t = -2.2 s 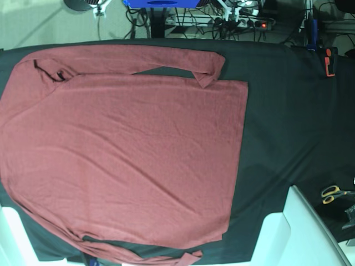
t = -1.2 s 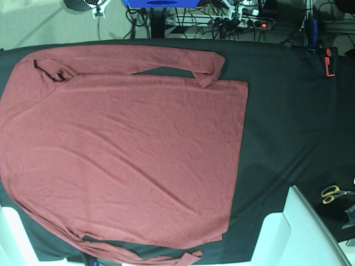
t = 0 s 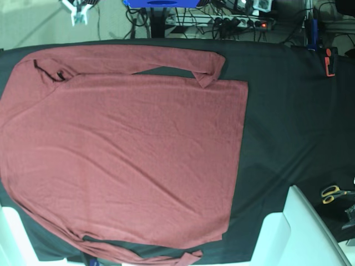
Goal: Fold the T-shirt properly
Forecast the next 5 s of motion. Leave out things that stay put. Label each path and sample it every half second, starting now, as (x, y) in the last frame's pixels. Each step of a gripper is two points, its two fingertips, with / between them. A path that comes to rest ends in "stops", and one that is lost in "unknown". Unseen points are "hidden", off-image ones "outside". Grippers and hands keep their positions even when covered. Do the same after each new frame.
robot's left gripper: (251, 13)/(251, 13) (286, 58)/(286, 58) (280, 65)/(266, 64) (261, 61)/(255, 60) (262, 62)/(256, 61) (256, 61)/(242, 60) (238, 59)/(224, 60) (219, 67)/(205, 66) (211, 61)/(210, 61) (204, 69)/(204, 69) (220, 81)/(220, 81)
robot's right gripper: (91, 6)/(91, 6) (55, 63)/(54, 63) (25, 75)/(14, 67) (13, 78)/(5, 68) (26, 81)/(21, 76) (27, 74)/(27, 74) (27, 74)/(27, 74) (27, 74)/(27, 74) (26, 74)/(26, 74) (21, 79)/(21, 79) (21, 90)/(20, 90)

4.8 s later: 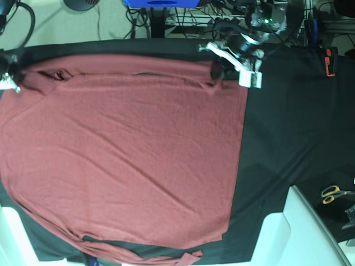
dark red long-sleeved T-shirt: (122, 151) (122, 154) (122, 157) (122, 160) stops
robot's left gripper: (217, 77)/(216, 77) (221, 87)/(220, 86) (220, 107)/(219, 107) (219, 113)/(218, 113) (218, 119)/(217, 119) (219, 131)/(218, 131) (219, 132)/(218, 132) (224, 135)/(213, 135) (253, 126)/(233, 130) (253, 87)/(233, 86) (248, 78)/(229, 79)
robot's right gripper: (17, 84)/(17, 84) (20, 103)/(20, 102) (24, 108)/(24, 108) (22, 114)/(22, 113) (21, 120)/(20, 119) (23, 123)/(23, 123) (23, 126)/(23, 126) (26, 136)/(17, 124) (4, 136)/outside outside (0, 125)/outside

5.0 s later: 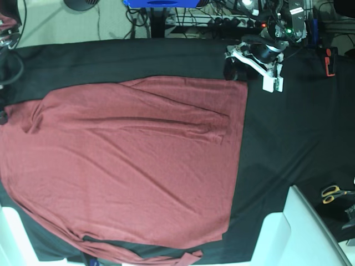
dark red long-sleeved T-shirt: (123, 161) (123, 161) (123, 161) (123, 161) (123, 161) (123, 159) (125, 154) (126, 146) (125, 136) stops
robot's left gripper: (248, 78)/(229, 79) (248, 77)/(229, 77) (248, 75)/(226, 83) (249, 85)/(228, 94) (238, 88)/(237, 89) (241, 86)/(241, 86) (254, 79)/(253, 80) (256, 74)/(256, 74) (262, 63)/(262, 63) (263, 64)/(263, 65) (258, 69)/(257, 70)
robot's right gripper: (0, 125)/outside (4, 123)/(4, 119) (4, 121)/(4, 121) (4, 121)/(4, 121) (5, 118)/(5, 118) (1, 115)/(1, 115) outside outside outside outside (4, 94)/(4, 93)

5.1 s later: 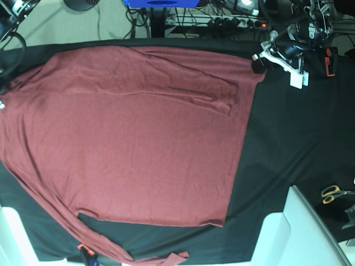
dark red long-sleeved T-shirt: (124, 136) (124, 140) (124, 145) (124, 149) stops
robot's left gripper: (258, 71)/(258, 71) (258, 83)/(258, 83) (257, 92)/(257, 92) (257, 91)/(257, 91) (258, 100)/(258, 100) (258, 101)/(258, 101) (264, 103)/(253, 108) (282, 125)/(264, 133) (289, 93)/(284, 95) (266, 53)/(266, 53) (251, 84)/(251, 84)
robot's right gripper: (4, 94)/(3, 94) (4, 103)/(4, 102) (2, 108)/(2, 107) (11, 112)/(10, 112) (9, 113)/(9, 112) (8, 115)/(8, 114) (3, 119)/outside outside outside (73, 86)/(71, 87) (113, 76)/(111, 77)

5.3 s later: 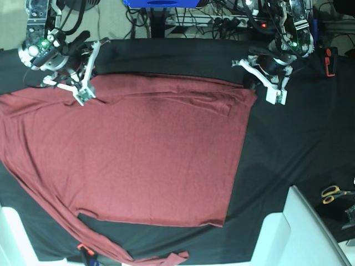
robot's left gripper: (248, 87)/(248, 87) (241, 88)/(241, 88) (238, 91)/(238, 91) (241, 109)/(241, 109) (268, 101)/(268, 101) (283, 74)/(275, 77) (284, 69)/(270, 74) (282, 66)/(269, 71) (278, 69)/(266, 76) (259, 87)/(248, 94) (251, 93)/(242, 99)
robot's right gripper: (96, 77)/(94, 79) (95, 77)/(93, 78) (95, 77)/(93, 78) (96, 77)/(94, 78) (61, 94)/(59, 94) (7, 102)/outside (1, 115)/outside (11, 110)/(9, 103) (11, 105)/(11, 104) stops

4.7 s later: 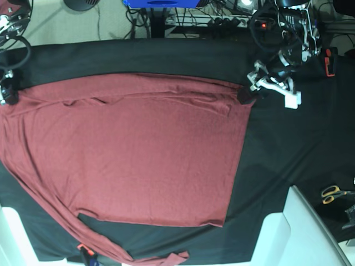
dark red long-sleeved T-shirt: (123, 151) (123, 151) (125, 145) (129, 136) (131, 130) (130, 128) stops
robot's left gripper: (253, 92)/(243, 99) (248, 92)/(247, 93) (251, 80)/(250, 80) (267, 71)/(266, 71) (266, 61)/(265, 61) (266, 61)/(265, 62) (267, 63)/(266, 63) (271, 61)/(263, 64) (304, 60)/(289, 70) (326, 75)/(310, 84) (328, 72)/(311, 81)
robot's right gripper: (11, 105)/(11, 104) (11, 105)/(11, 104) (9, 98)/(9, 97) (1, 90)/(1, 89) (7, 80)/(7, 79) (7, 69)/(7, 68) (5, 67)/(4, 66) (8, 73)/(5, 60) outside outside (2, 148)/outside

